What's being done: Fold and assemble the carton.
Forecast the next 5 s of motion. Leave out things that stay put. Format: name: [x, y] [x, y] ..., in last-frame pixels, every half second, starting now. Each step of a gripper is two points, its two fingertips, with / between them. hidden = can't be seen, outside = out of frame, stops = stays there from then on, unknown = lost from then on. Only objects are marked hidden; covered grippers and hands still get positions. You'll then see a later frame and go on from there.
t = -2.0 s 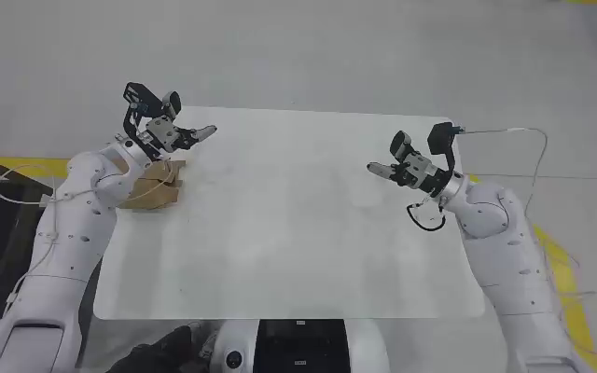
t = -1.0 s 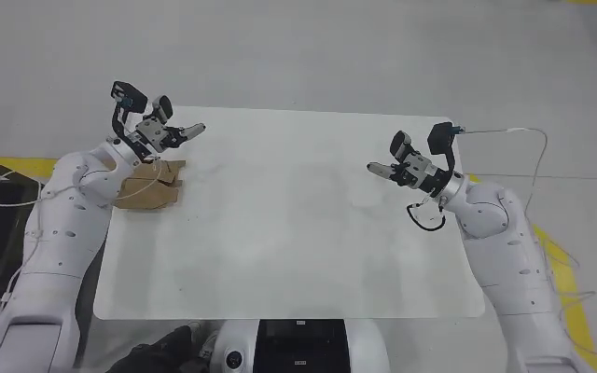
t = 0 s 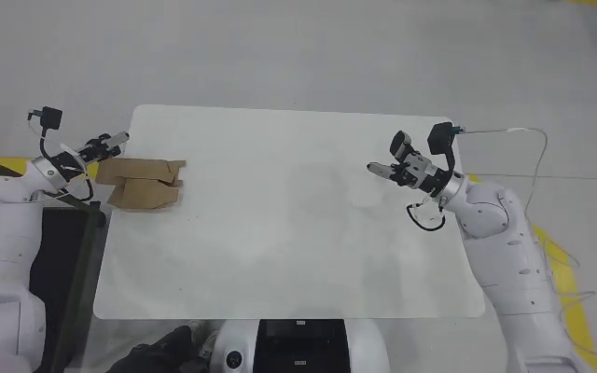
brown cardboard carton: [143, 183] [143, 183] [143, 183] [143, 183] [143, 183] [144, 182] [145, 178] [139, 161] [161, 147] [201, 150] [231, 155]
robot's left gripper: [115, 142]/[127, 135] [107, 146]/[116, 136] [100, 150]/[107, 135] [65, 179]/[79, 156] [84, 191]/[100, 164] [101, 187]/[114, 159] [107, 168]/[108, 165] [90, 138]/[90, 138] [120, 115]/[120, 115] [169, 113]/[169, 113] [204, 112]/[204, 112]

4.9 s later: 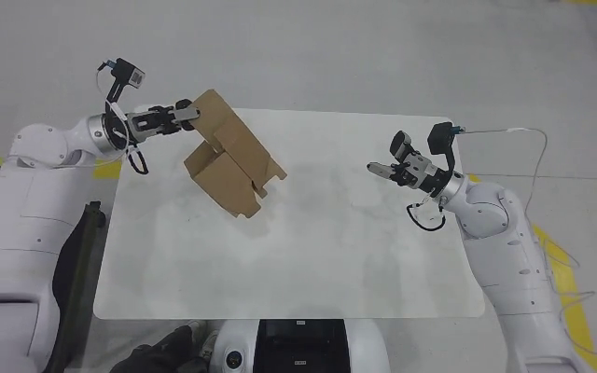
brown cardboard carton: [230, 155] [233, 156] [254, 150] [275, 145] [282, 146] [294, 152] [293, 150] stops
robot's left gripper: [201, 112]/[200, 112] [204, 112]/[204, 112] [212, 96]/[212, 95] [242, 102]/[242, 101] [249, 104]/[249, 104] [262, 111]/[261, 111] [257, 111]/[257, 111] [261, 112]/[261, 112] [262, 112]/[262, 112] [261, 114]/[261, 114] [257, 112]/[257, 112]
robot's right gripper: [368, 169]/[389, 139] [368, 169]/[389, 139] [366, 168]/[369, 150] [366, 183]/[337, 182] [362, 185]/[333, 183] [338, 201]/[310, 199] [345, 203]/[313, 195] [349, 190]/[315, 189] [337, 190]/[309, 191] [317, 185]/[307, 187] [317, 185]/[309, 188]

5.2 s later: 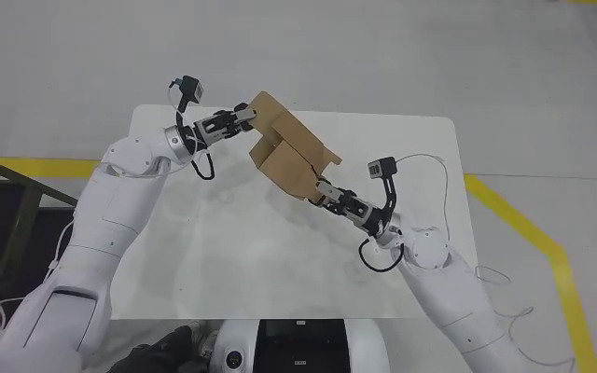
brown cardboard carton: [289, 147] [290, 148] [291, 148] [291, 148] [290, 147] [290, 148] [290, 149] [294, 159] [300, 174] stops
robot's left gripper: [256, 112]/[256, 112] [258, 113]/[258, 112] [257, 111]/[257, 111] [256, 111]/[256, 111] [255, 112]/[255, 112] [257, 110]/[257, 110] [256, 113]/[256, 113] [224, 108]/[216, 91] [239, 149]/[229, 135] [254, 173]/[240, 152] [261, 173]/[252, 152]
robot's right gripper: [319, 185]/[311, 188] [319, 184]/[311, 188] [313, 182]/[310, 186] [312, 182]/[309, 186] [316, 181]/[313, 184] [311, 181]/[309, 184] [309, 181]/[309, 181] [318, 177]/[318, 177] [324, 186]/[324, 186] stops

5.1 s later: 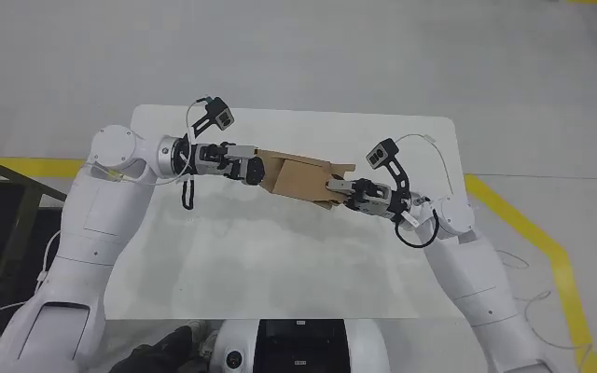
brown cardboard carton: [300, 177] [297, 190] [298, 178] [290, 180] [280, 179] [279, 180] [279, 180] [281, 178] [285, 181] stops
robot's left gripper: [263, 173]/[255, 151] [269, 172]/[263, 149] [270, 177]/[260, 153] [279, 180]/[266, 152] [278, 182]/[259, 152] [283, 181]/[279, 170] [284, 182]/[284, 177] [283, 179]/[283, 178] [284, 182]/[284, 182] [288, 183]/[288, 182] [290, 185]/[290, 185]
robot's right gripper: [326, 184]/[325, 185] [319, 194]/[318, 195] [323, 183]/[322, 183] [314, 187]/[314, 187] [312, 185]/[312, 185] [311, 182]/[311, 182] [311, 178]/[311, 178] [321, 170]/[312, 179] [353, 161]/[317, 186] [351, 163]/[311, 185] [341, 160]/[301, 183]

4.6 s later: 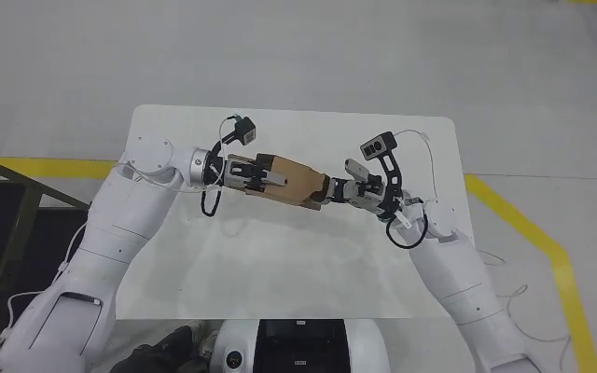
brown cardboard carton: [284, 182] [282, 184] [281, 180] [280, 180] [279, 181] [281, 177] [282, 172] [283, 169] [282, 171] [280, 175] [279, 177]
robot's left gripper: [287, 182]/[287, 182] [291, 185]/[291, 185] [284, 180]/[284, 180] [280, 178]/[280, 178] [280, 181]/[280, 181] [281, 175]/[281, 174] [283, 167]/[283, 167] [284, 169]/[284, 168] [280, 167]/[280, 167] [278, 175]/[278, 175] [278, 176]/[278, 176]
robot's right gripper: [350, 163]/[310, 185] [337, 158]/[299, 182] [348, 160]/[307, 182] [352, 162]/[310, 184] [355, 159]/[313, 180] [351, 173]/[307, 192] [335, 184]/[295, 205] [325, 179]/[286, 198] [335, 180]/[294, 198] [351, 171]/[306, 190] [350, 175]/[302, 194]

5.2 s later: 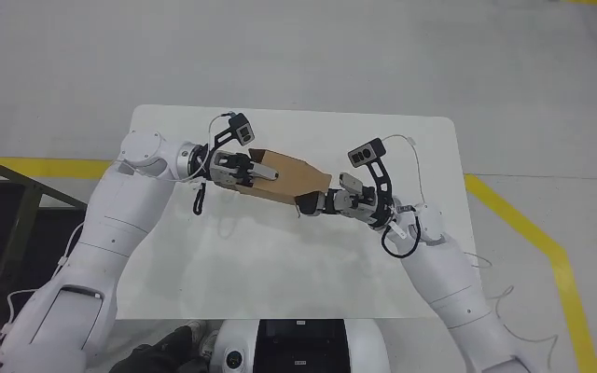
brown cardboard carton: [280, 177] [283, 186] [287, 198] [285, 207] [279, 214] [279, 191] [271, 177] [268, 163] [277, 174] [281, 177] [279, 181]
robot's left gripper: [279, 177]/[279, 176] [282, 185]/[282, 184] [287, 200]/[287, 200] [288, 205]/[288, 205] [287, 204]/[287, 203] [279, 190]/[279, 190] [268, 174]/[267, 174] [264, 159]/[264, 158] [275, 171]/[275, 170] [279, 175]/[279, 174] [282, 177]/[282, 177]
robot's right gripper: [345, 177]/[298, 197] [363, 159]/[314, 175] [368, 157]/[320, 173] [368, 157]/[316, 177] [360, 161]/[309, 184] [382, 142]/[329, 162] [361, 154]/[326, 178] [326, 185]/[306, 208] [313, 184]/[293, 206] [308, 186]/[287, 208] [300, 188]/[283, 209]

